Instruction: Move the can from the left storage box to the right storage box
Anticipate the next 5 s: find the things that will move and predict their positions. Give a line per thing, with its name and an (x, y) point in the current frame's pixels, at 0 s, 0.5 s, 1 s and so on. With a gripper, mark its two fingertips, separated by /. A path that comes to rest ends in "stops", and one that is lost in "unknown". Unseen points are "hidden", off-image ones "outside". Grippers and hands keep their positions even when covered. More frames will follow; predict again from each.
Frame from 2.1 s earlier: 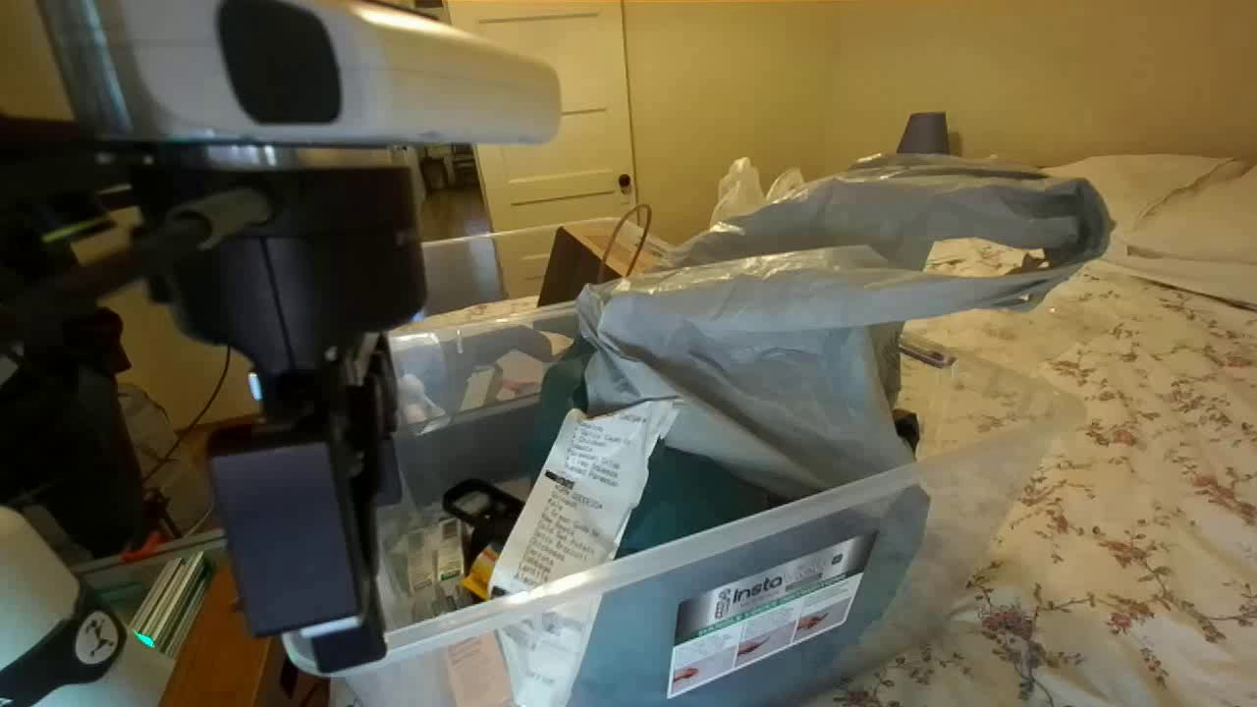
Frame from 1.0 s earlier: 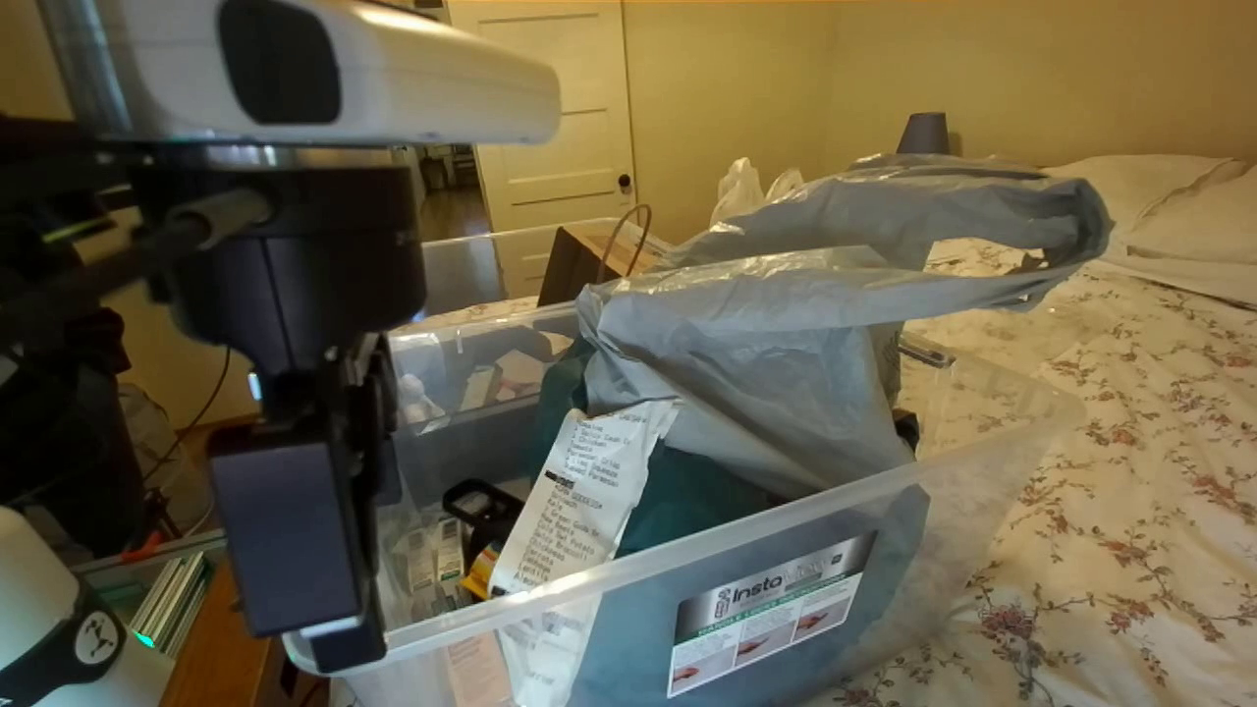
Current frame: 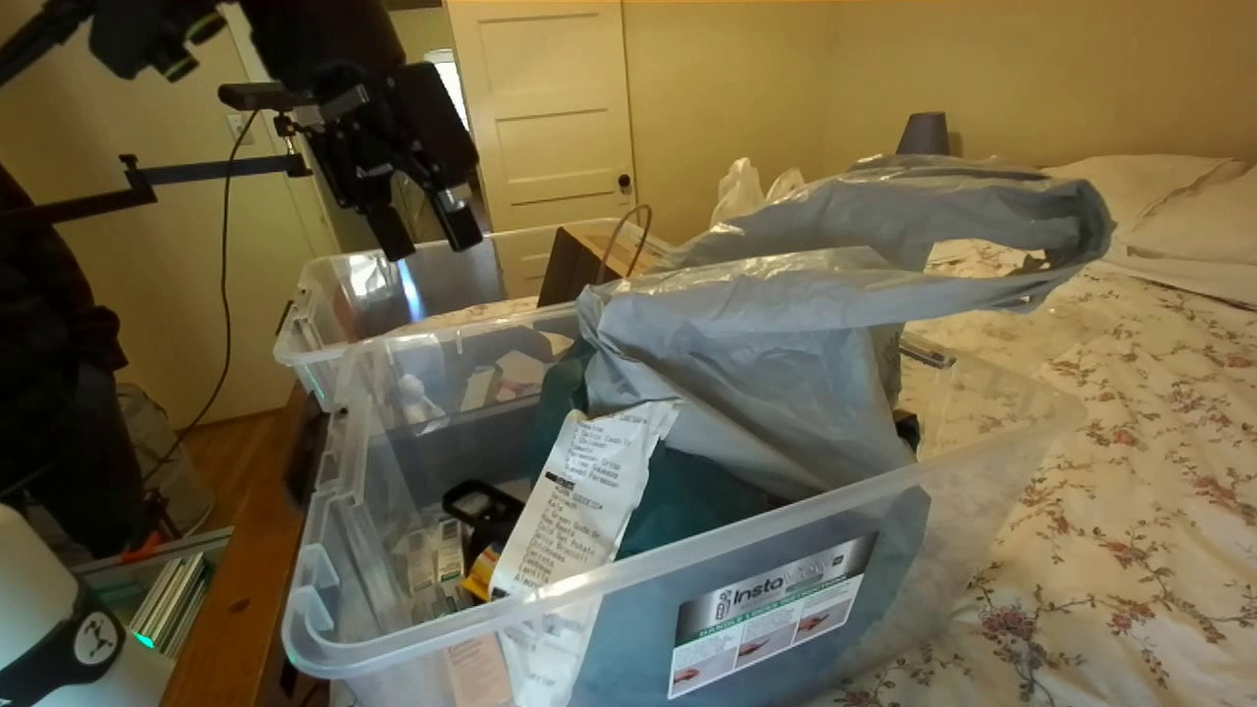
gripper: (469, 248)/(409, 258) (481, 239)/(415, 252) (436, 194)/(371, 216) (445, 217)/(381, 242) (463, 233)/(400, 257) (469, 307)/(409, 325) (530, 343)/(477, 359) (536, 359)/(481, 371) (547, 403)/(490, 408) stops

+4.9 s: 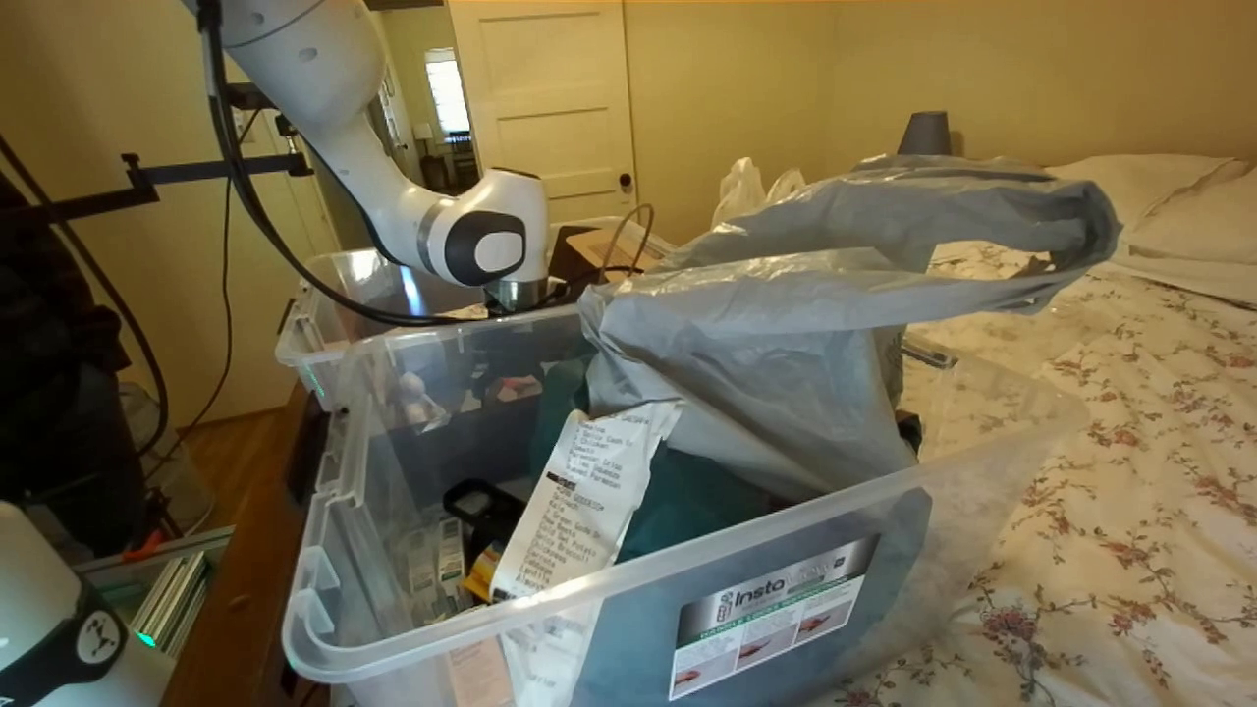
silver can: hidden hidden hidden hidden hidden (522, 336) (527, 296) (532, 256) (575, 293) (548, 324) (528, 399)
gripper: (541, 408)/(485, 411) (544, 419)/(487, 425) (546, 444)/(505, 449) (548, 442)/(522, 446) (539, 399)/(533, 400) (532, 344)/(532, 344) (522, 298)/(522, 298) (549, 285)/(549, 285) (612, 319)/(612, 319) (575, 365)/(569, 366) (577, 304)/(545, 309)

